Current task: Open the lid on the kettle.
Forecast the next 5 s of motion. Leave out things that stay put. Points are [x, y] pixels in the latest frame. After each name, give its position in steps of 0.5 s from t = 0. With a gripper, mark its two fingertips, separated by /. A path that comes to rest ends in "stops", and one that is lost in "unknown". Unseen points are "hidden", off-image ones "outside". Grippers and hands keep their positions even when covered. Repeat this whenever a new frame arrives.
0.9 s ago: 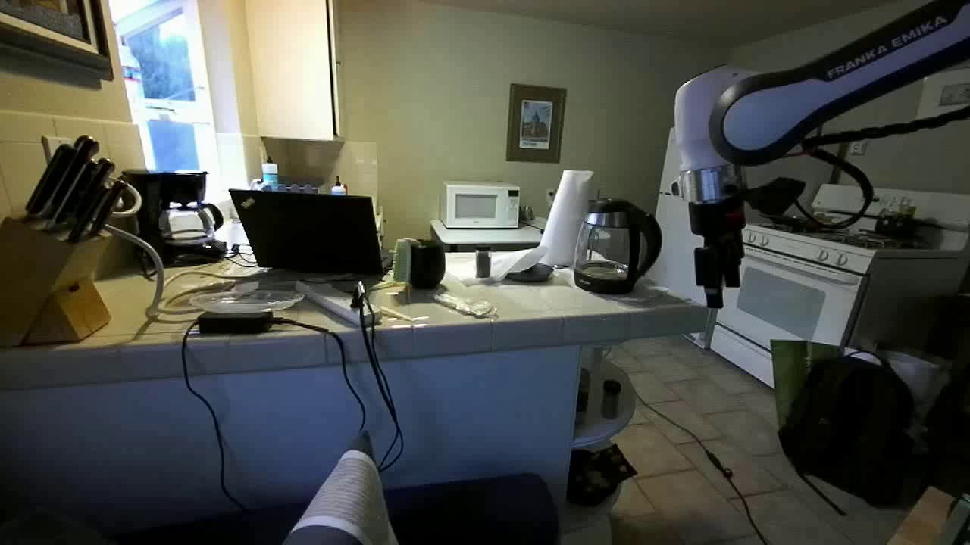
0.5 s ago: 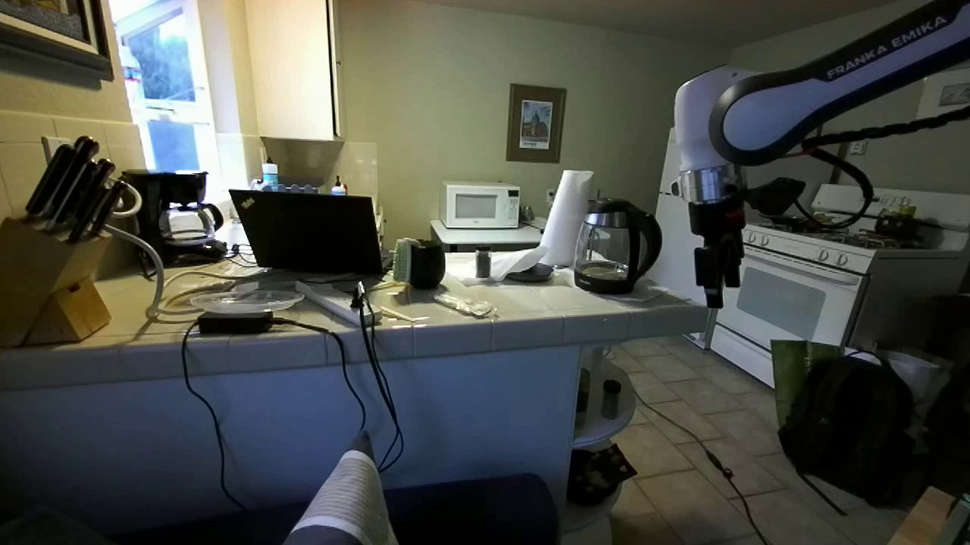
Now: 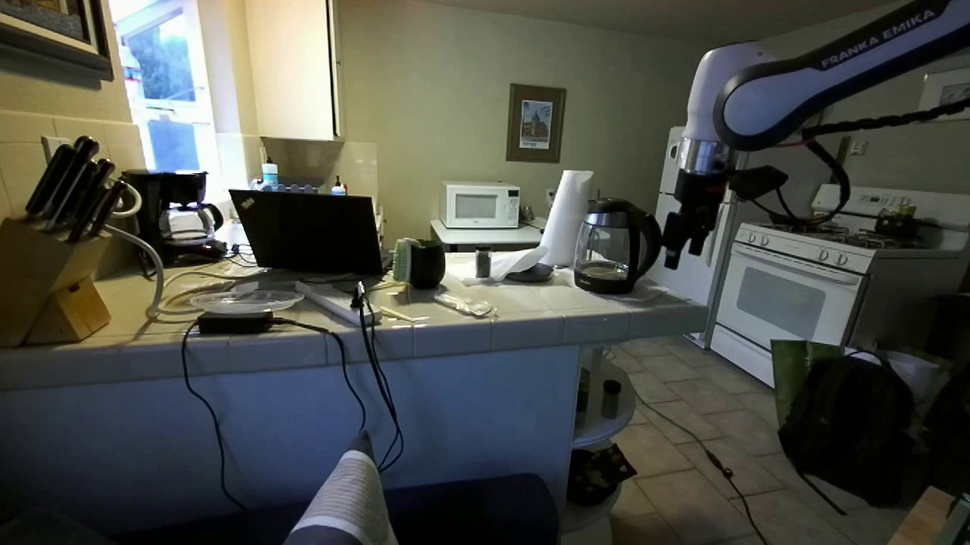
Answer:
gripper: [694, 255]/[672, 268] [661, 193]/[635, 198] [626, 177]/[613, 178] [613, 185]/[612, 185] [613, 193]/[613, 193] [612, 199]/[612, 199] [612, 199]/[612, 199] [612, 173]/[612, 173] [630, 168]/[629, 168] [655, 174]/[634, 173] [679, 188]/[638, 185]

